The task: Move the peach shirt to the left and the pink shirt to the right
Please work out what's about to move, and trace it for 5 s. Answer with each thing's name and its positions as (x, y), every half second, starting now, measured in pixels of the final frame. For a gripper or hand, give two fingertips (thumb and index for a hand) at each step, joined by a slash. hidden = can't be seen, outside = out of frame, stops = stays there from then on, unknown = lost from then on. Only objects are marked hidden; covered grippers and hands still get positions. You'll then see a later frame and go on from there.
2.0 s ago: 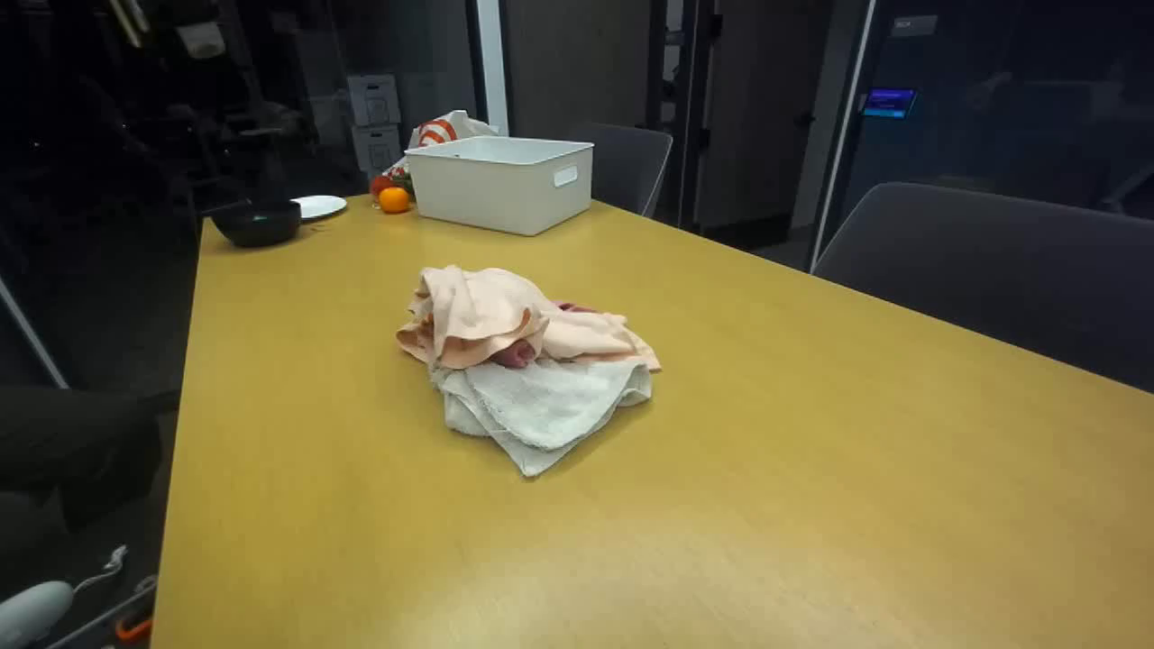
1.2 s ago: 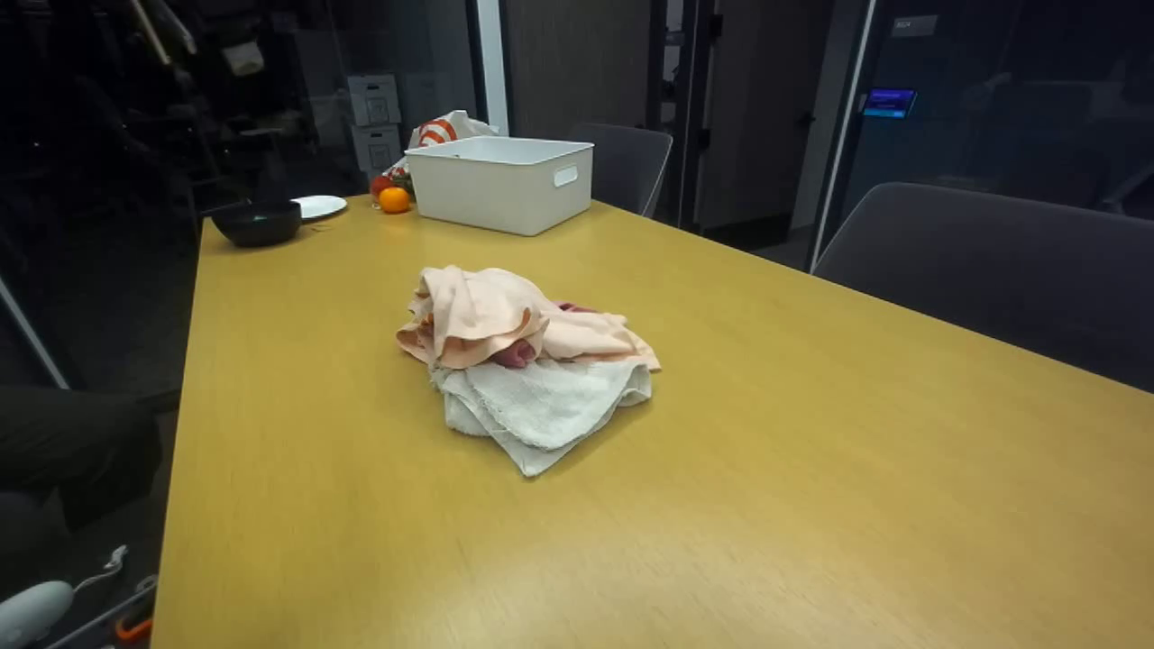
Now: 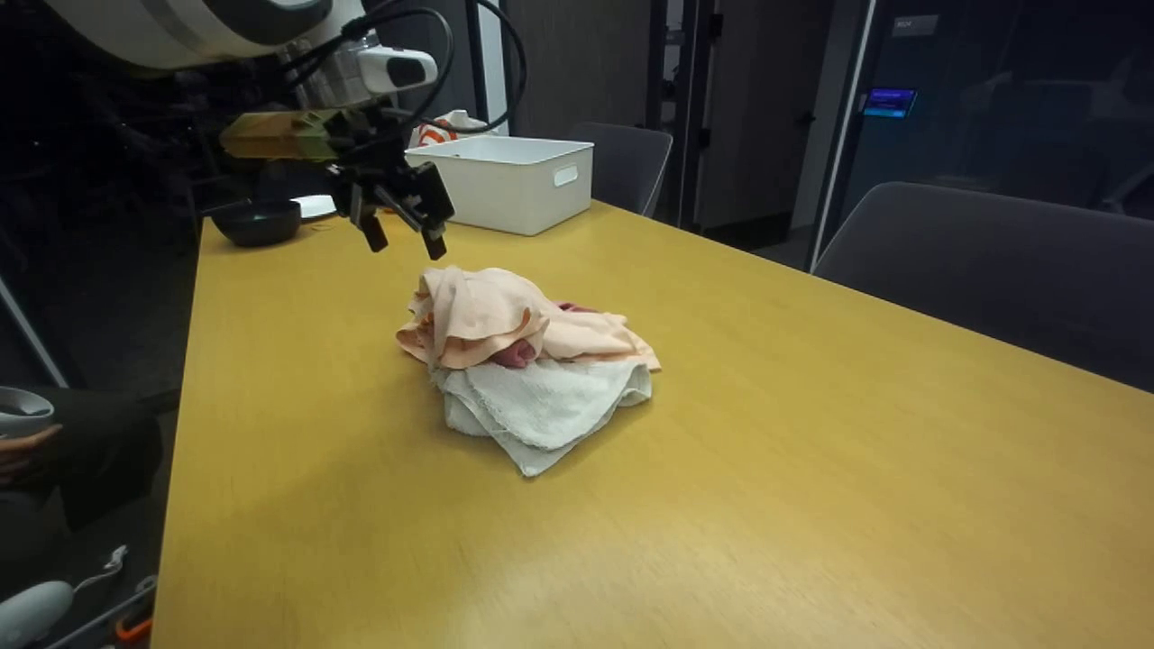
peach shirt: (510, 323) (510, 323) (509, 324) (508, 324) (508, 324) (510, 323) (512, 316) (509, 280) (503, 232) (481, 200) (453, 221)
pink shirt: (501, 332) (501, 332) (501, 332) (501, 332) (501, 332) (501, 332) (501, 332) (498, 325) (491, 315) (486, 308) (483, 309)
human hand: (14, 415)/(60, 427) (10, 417)/(50, 432) (5, 420)/(38, 436) (2, 420)/(30, 435) (2, 415)/(29, 427) (0, 413)/(24, 427) outside outside outside outside outside
gripper: (439, 255)/(385, 249) (486, 274)/(432, 272) (465, 287)/(437, 284) (448, 289)/(399, 284) (448, 291)/(409, 289) (451, 286)/(445, 287) (460, 266)/(455, 266) (475, 171)/(470, 173) (459, 51)/(455, 55) outside outside

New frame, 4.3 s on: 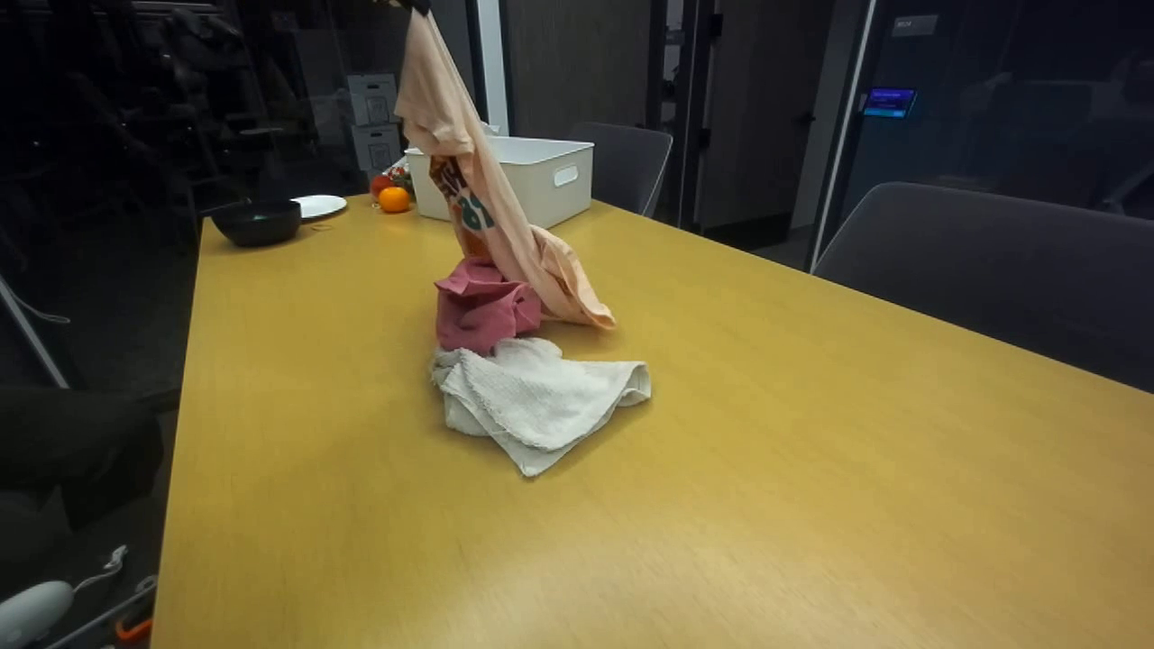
peach shirt: (490, 193) (462, 214) (434, 235) (412, 254) (416, 264) (416, 265) (416, 265) (416, 265) (419, 267) (424, 269) (438, 272)
gripper: (429, 5)/(426, 8) outside (348, 97)/(344, 99) (359, 172)/(350, 176) (392, 156)/(351, 167) (446, 188)/(392, 203) (443, 232)/(385, 249) (463, 259)/(408, 279) (483, 294)/(429, 311) (475, 304)/(447, 312) (491, 291)/(486, 293)

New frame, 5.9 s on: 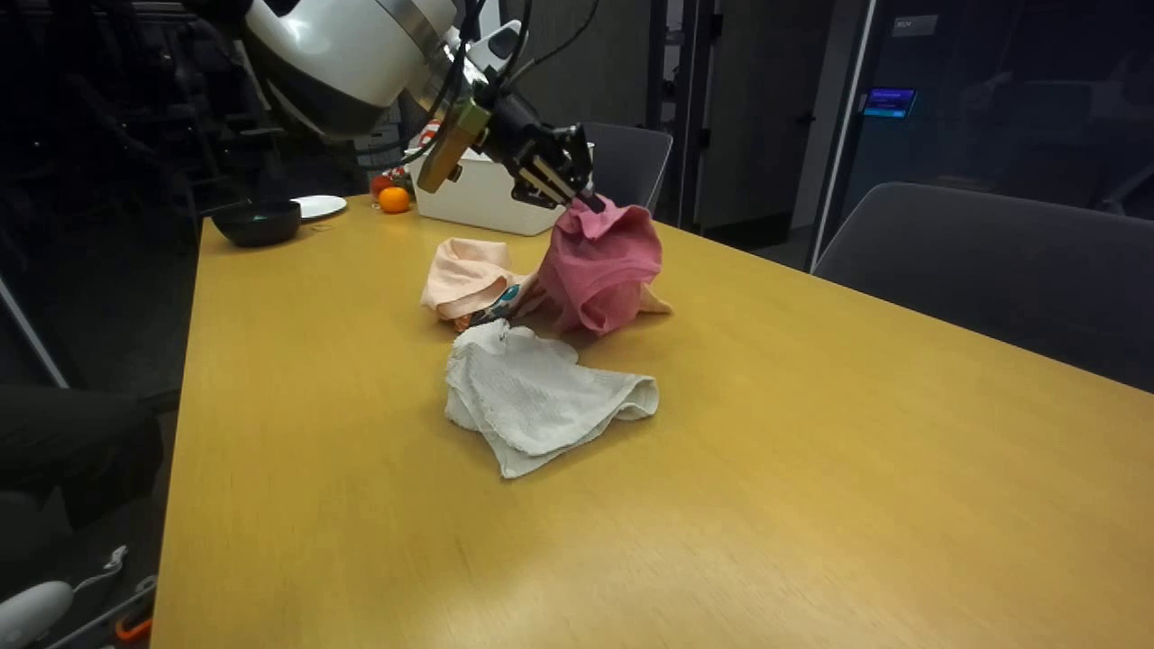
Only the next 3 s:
pink shirt: (595, 265) (666, 280) (700, 372) (701, 478) (700, 547) (710, 537) (710, 537)
gripper: (603, 210)/(598, 213) (669, 193)/(665, 198) (699, 253)/(697, 260) (716, 420)/(717, 424) (709, 424)/(720, 427) (595, 228)/(625, 235) (504, 143)/(528, 135)

